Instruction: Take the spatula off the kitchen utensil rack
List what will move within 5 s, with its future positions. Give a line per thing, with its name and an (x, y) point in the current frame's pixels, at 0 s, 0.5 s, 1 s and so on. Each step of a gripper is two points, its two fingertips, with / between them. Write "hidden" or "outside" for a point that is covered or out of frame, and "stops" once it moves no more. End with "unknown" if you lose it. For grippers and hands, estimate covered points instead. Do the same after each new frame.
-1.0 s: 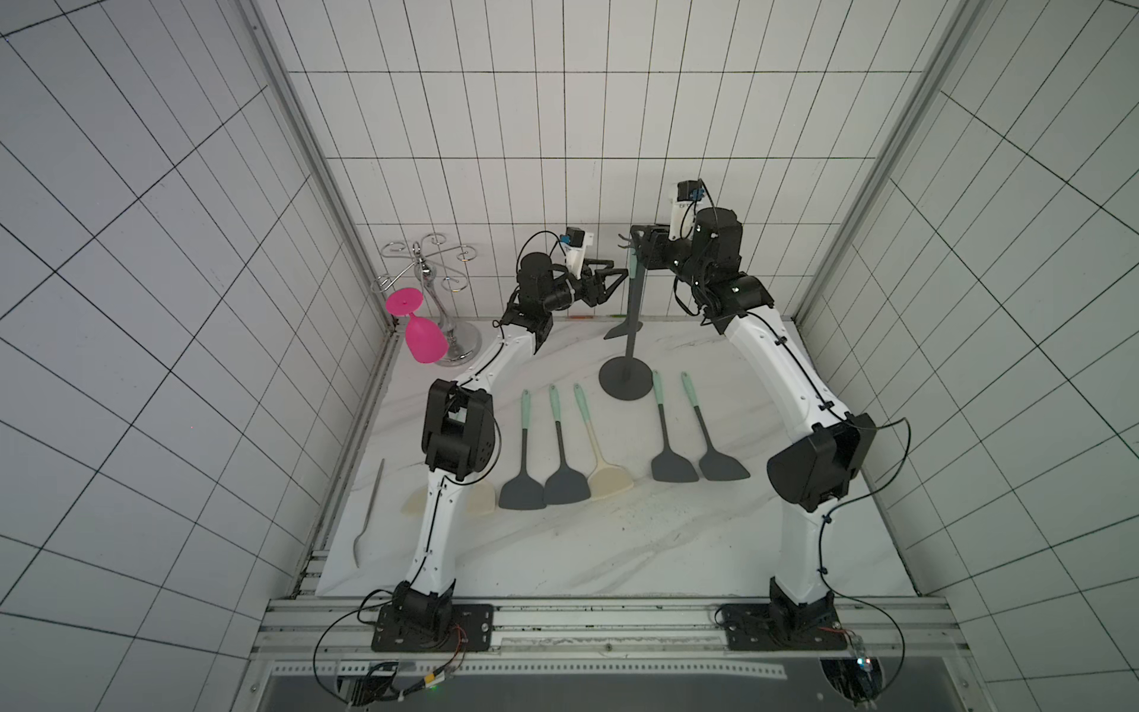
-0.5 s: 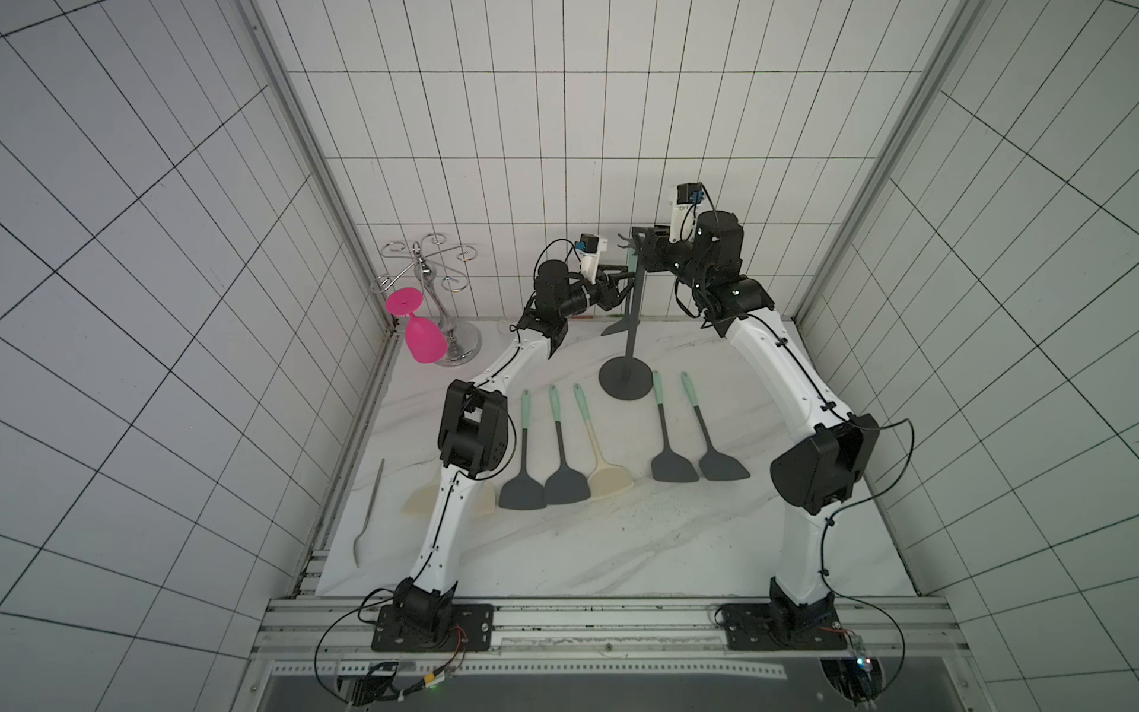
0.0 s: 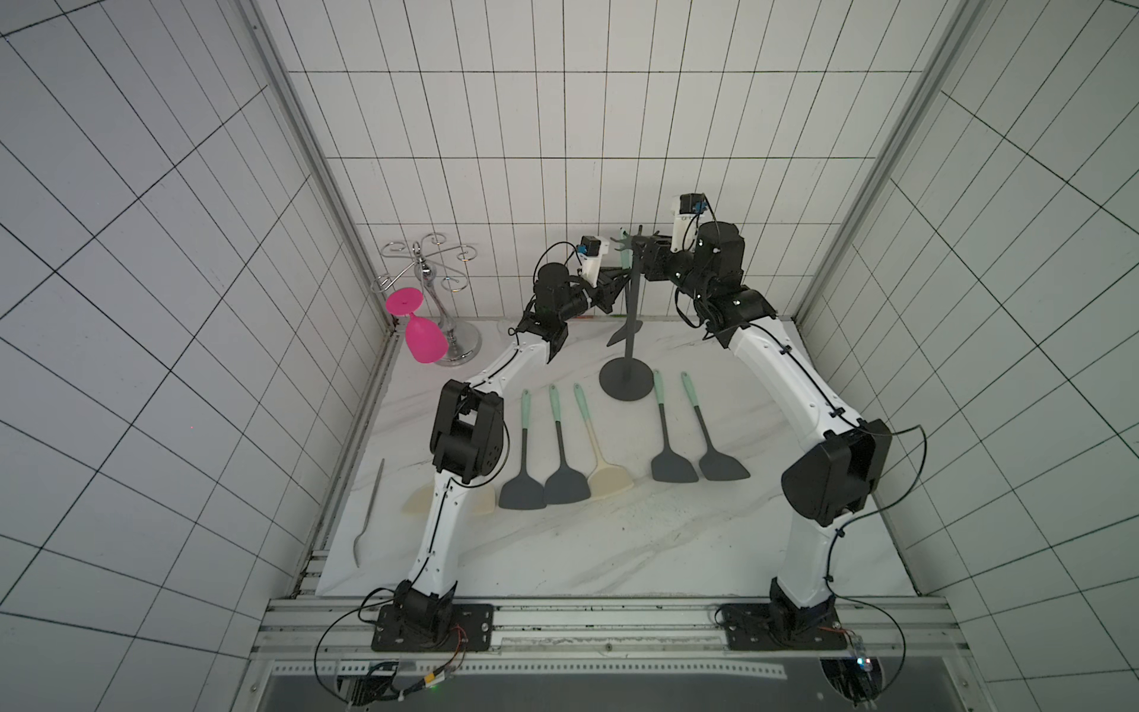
dark gray spatula with mint handle: (628, 294) (606, 277) (583, 274) (572, 320) (596, 380) (602, 399) (603, 406) (603, 413) (596, 408) (590, 407) (587, 419)
robot's left gripper: (633, 270)/(634, 271) (609, 250)/(610, 250) (584, 243)/(585, 244) (562, 281)/(563, 281) (598, 344)/(599, 344) (596, 357)/(598, 356) (566, 364)/(582, 365) (589, 363)/(597, 370) (595, 360)/(596, 361) (571, 364)/(574, 363) (568, 375)/(572, 373)
robot's right gripper: (637, 240)/(658, 240) (641, 242)/(662, 243) (640, 249)/(664, 250) (665, 301)/(690, 301) (616, 388)/(641, 379) (598, 405)/(610, 399) (617, 394)/(620, 391) (592, 426)/(593, 424) (595, 422)/(601, 416) (598, 413)/(620, 399) (579, 405)/(582, 403)

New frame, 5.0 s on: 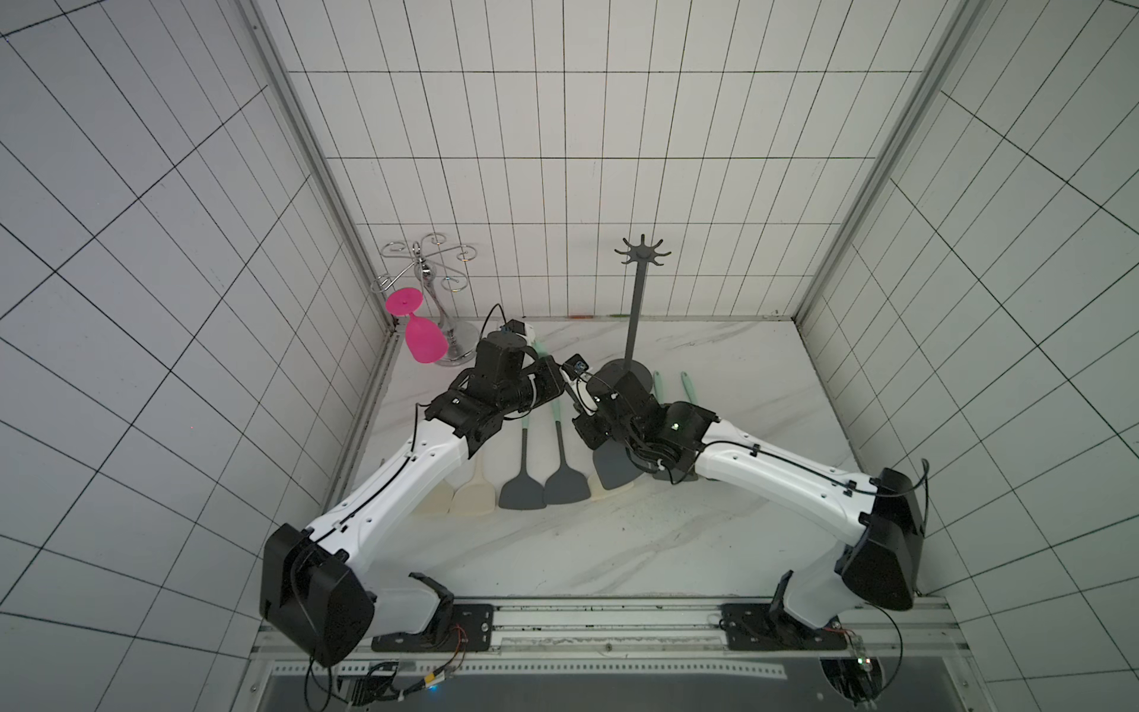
dark gray spatula with mint handle: (587, 420) (651, 412) (731, 411) (760, 427) stops
robot's left gripper: (568, 375)/(571, 373) (557, 378)/(580, 368) (533, 384)/(556, 376) (537, 398)/(560, 393) (548, 405)/(569, 398) (548, 405)/(569, 398) (532, 397)/(563, 391) (462, 381)/(506, 377) (437, 408)/(480, 402) stops
robot's right gripper: (579, 404)/(581, 403) (612, 391)/(616, 389) (722, 399)/(726, 398) (749, 415)/(753, 415) (758, 417)/(761, 417) (749, 417)/(765, 420) (750, 396)/(777, 397) (728, 422)/(770, 422) (737, 394)/(780, 397) (729, 402)/(772, 402) (723, 406)/(765, 408)

